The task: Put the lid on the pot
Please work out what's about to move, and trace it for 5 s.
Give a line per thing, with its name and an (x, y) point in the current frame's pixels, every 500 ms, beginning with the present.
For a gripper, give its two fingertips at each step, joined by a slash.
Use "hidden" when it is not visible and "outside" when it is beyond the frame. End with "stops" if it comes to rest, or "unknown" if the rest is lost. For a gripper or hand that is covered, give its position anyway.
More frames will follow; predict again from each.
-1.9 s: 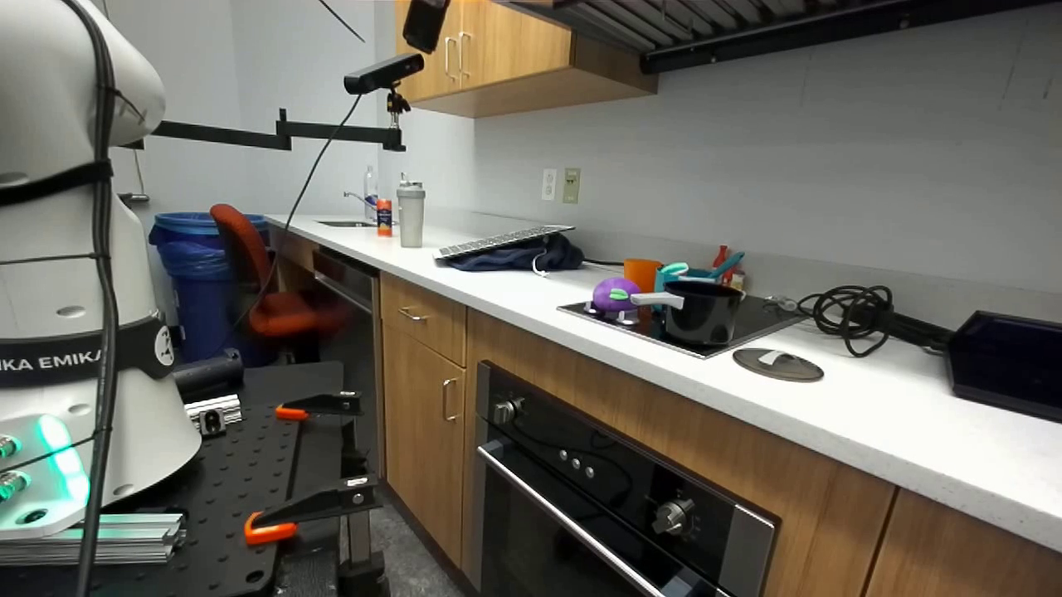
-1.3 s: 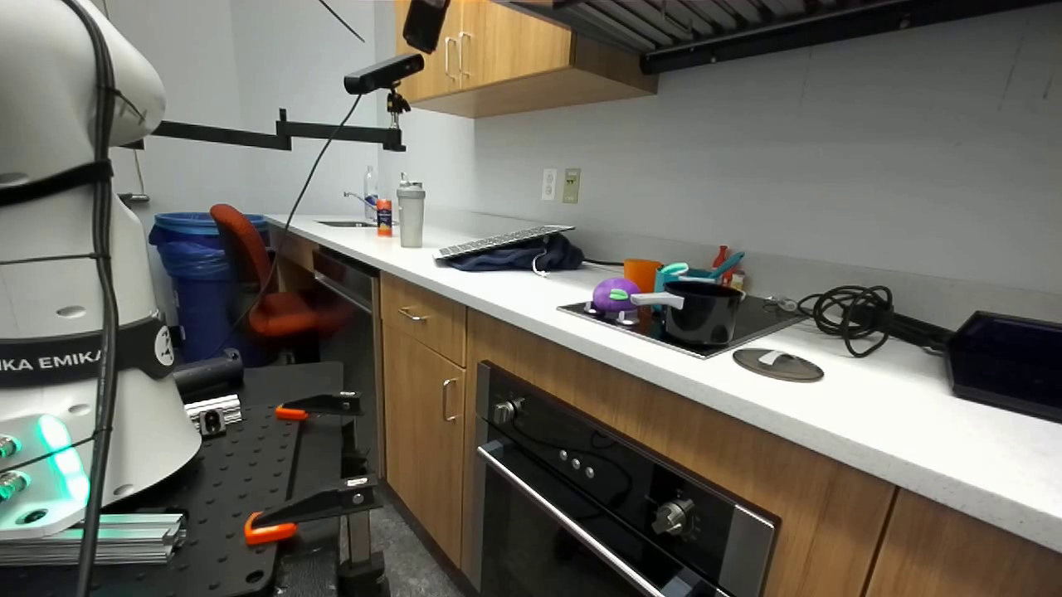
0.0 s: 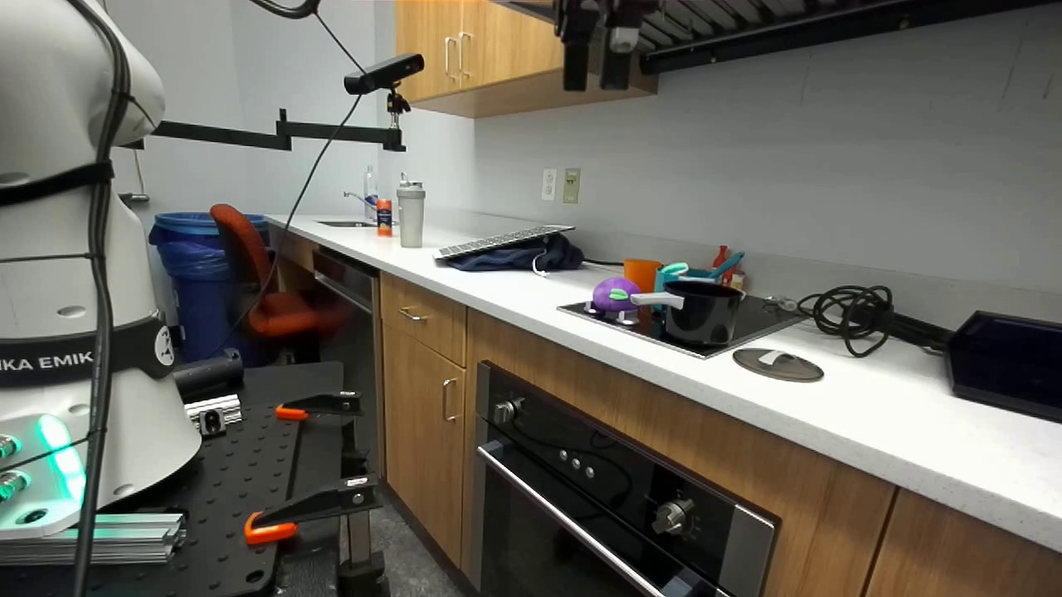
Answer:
gripper: (615, 91)/(577, 93) (703, 121)/(651, 123) (754, 144)/(693, 147) (758, 149)/(697, 151) (758, 177)/(700, 174) (788, 192)/(732, 188) (842, 212)/(782, 207) (865, 264)/(800, 255) (867, 282)/(799, 275) stops

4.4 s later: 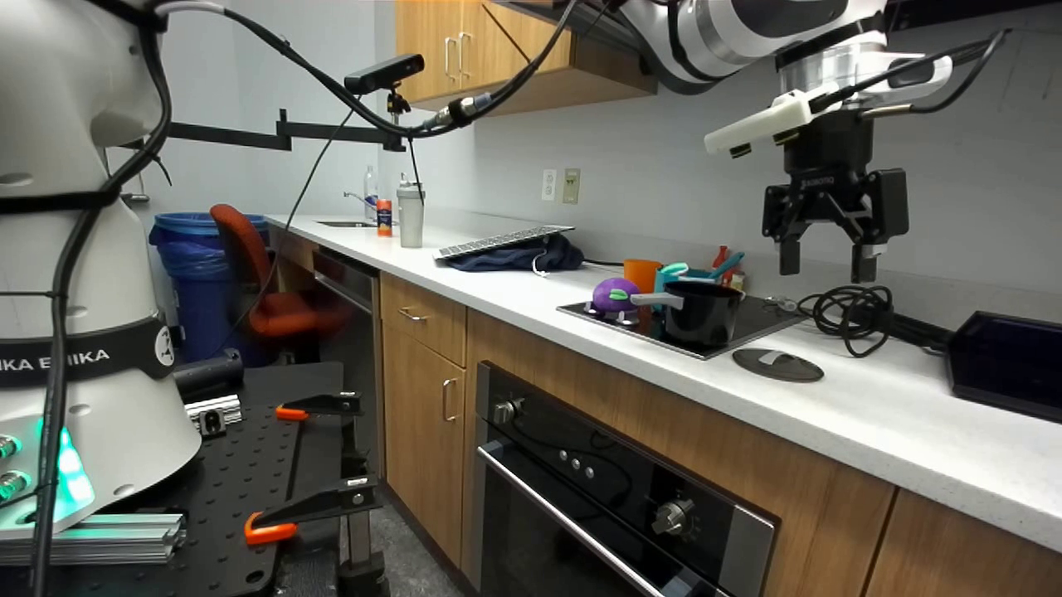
round grey pot lid: (778, 365) (778, 365) (778, 365) (778, 365) (778, 365) (778, 365) (778, 365) (778, 365) (778, 365) (788, 369) (799, 356)
black pot with grey handle: (699, 310) (699, 310) (699, 310) (699, 310) (699, 310) (699, 310) (694, 312) (700, 309) (718, 314) (728, 322) (721, 324)
gripper: (863, 283)/(794, 276) (863, 284)/(794, 277) (880, 277)/(812, 270) (836, 316)/(780, 304) (820, 341)/(766, 326) (820, 334)/(765, 321) (815, 340)/(759, 327) (826, 352)/(769, 337) (826, 362)/(774, 346) (813, 363)/(788, 354) (804, 359)/(795, 356)

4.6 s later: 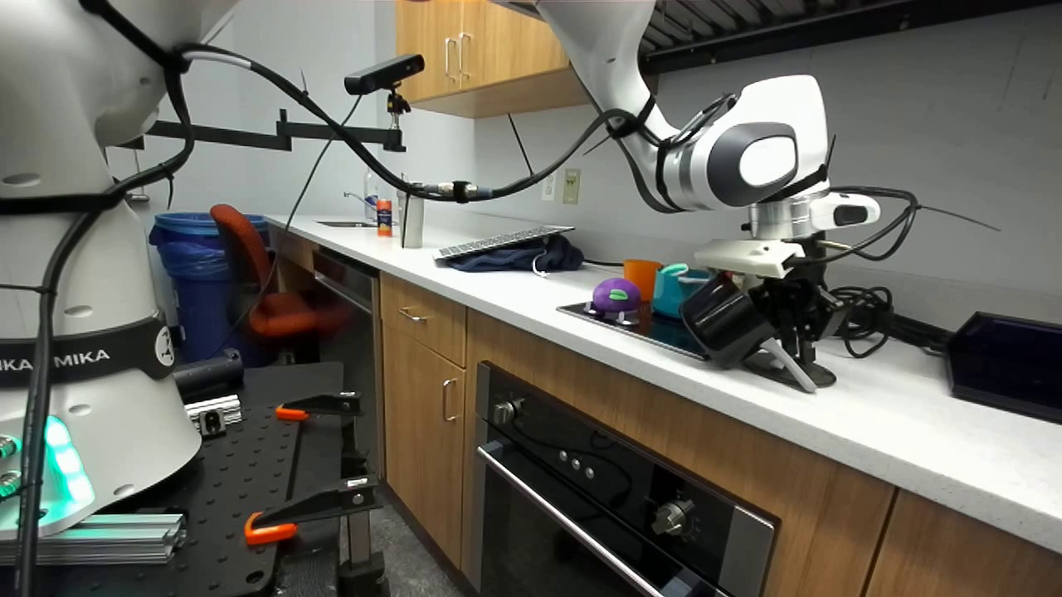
round grey pot lid: (790, 370) (801, 352) (812, 334) (816, 320) (795, 311) (788, 287) (781, 271) (762, 281) (743, 262) (741, 256) (728, 264)
black pot with grey handle: (730, 323) (719, 325) (708, 326) (695, 327) (685, 328) stops
gripper: (809, 361)/(791, 355) (805, 359)/(795, 355) (826, 342)/(815, 338) (824, 308)/(815, 305) (801, 302)/(792, 299) (797, 276)/(788, 273) (796, 251)/(787, 248) (773, 269)/(763, 267) (750, 247)/(740, 246) (752, 240)/(743, 238) (738, 247)/(728, 246)

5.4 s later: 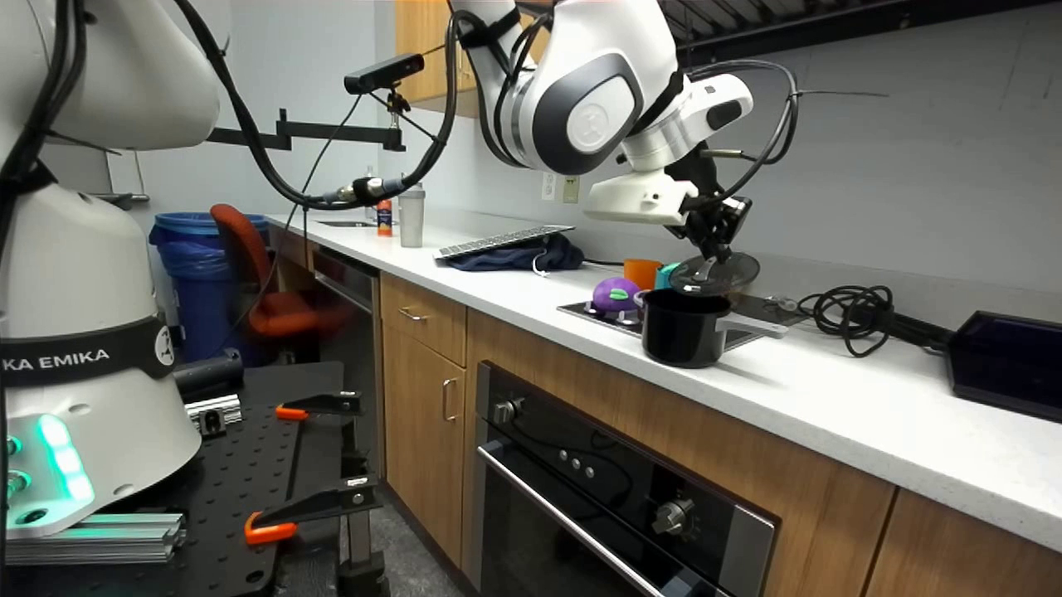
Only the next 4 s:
round grey pot lid: (715, 275) (703, 283) (696, 280) (691, 282) (694, 302) stops
gripper: (723, 258)/(713, 257) (712, 266)/(702, 265) (701, 263)/(691, 262) (699, 259)/(689, 259) (721, 257)/(688, 255) (735, 253)/(677, 250) stops

